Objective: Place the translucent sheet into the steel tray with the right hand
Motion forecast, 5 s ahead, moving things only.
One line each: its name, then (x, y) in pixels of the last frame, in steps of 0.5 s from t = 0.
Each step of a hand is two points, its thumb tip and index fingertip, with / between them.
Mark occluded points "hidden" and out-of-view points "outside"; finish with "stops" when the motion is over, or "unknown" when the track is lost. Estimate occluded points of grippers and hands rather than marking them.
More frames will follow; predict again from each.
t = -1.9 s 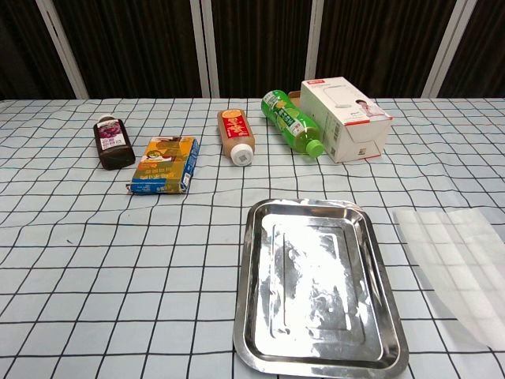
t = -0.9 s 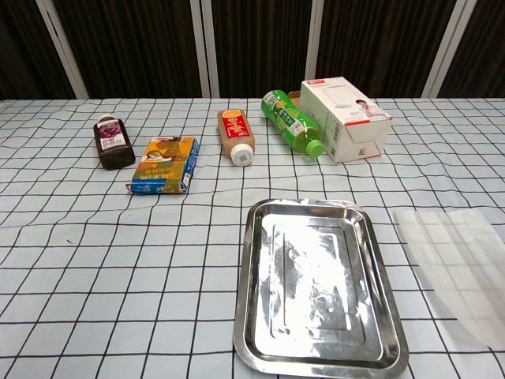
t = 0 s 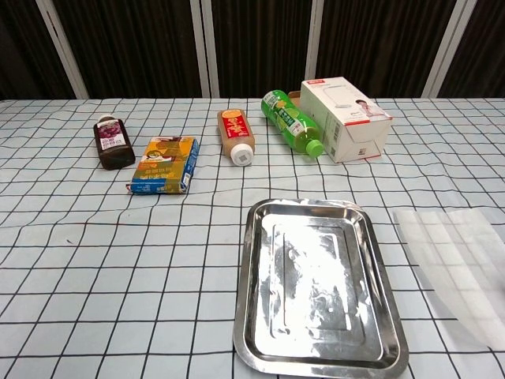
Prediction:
translucent white sheet: (476, 272) (476, 272) (475, 271) (472, 267) (470, 266) (466, 265) (464, 252) (462, 216) (383, 219) (338, 193) (331, 211)
right robot hand: outside outside outside outside outside outside outside (486, 199)/(482, 185) (394, 186)/(389, 170) (349, 144)/(345, 126) (342, 177)/(338, 159)

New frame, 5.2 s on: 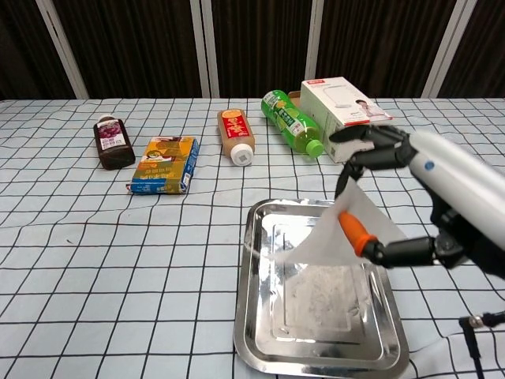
translucent white sheet: (331, 235) (333, 267) (328, 281) (319, 284) stops
right robot hand: (342, 214)/(336, 198) (367, 295)/(359, 283) (366, 310)/(356, 298) (358, 311)/(345, 303) (362, 318)/(336, 298) (366, 321)/(312, 271) (412, 292)/(345, 212) (408, 262)/(346, 227) (383, 283)/(329, 274) (374, 298)/(326, 292) (371, 300)/(324, 295)

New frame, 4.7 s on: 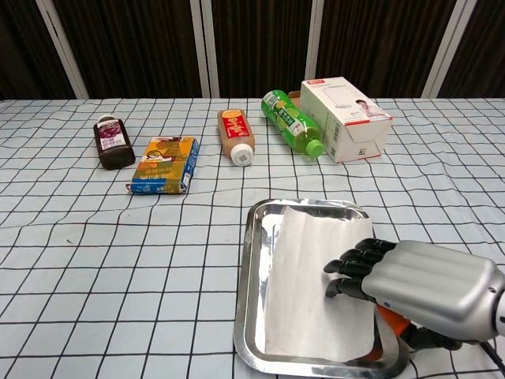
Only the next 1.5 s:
right robot hand: (373, 300)/(327, 295) (369, 299)/(323, 295) (372, 291)/(325, 288) (383, 257)/(321, 235)

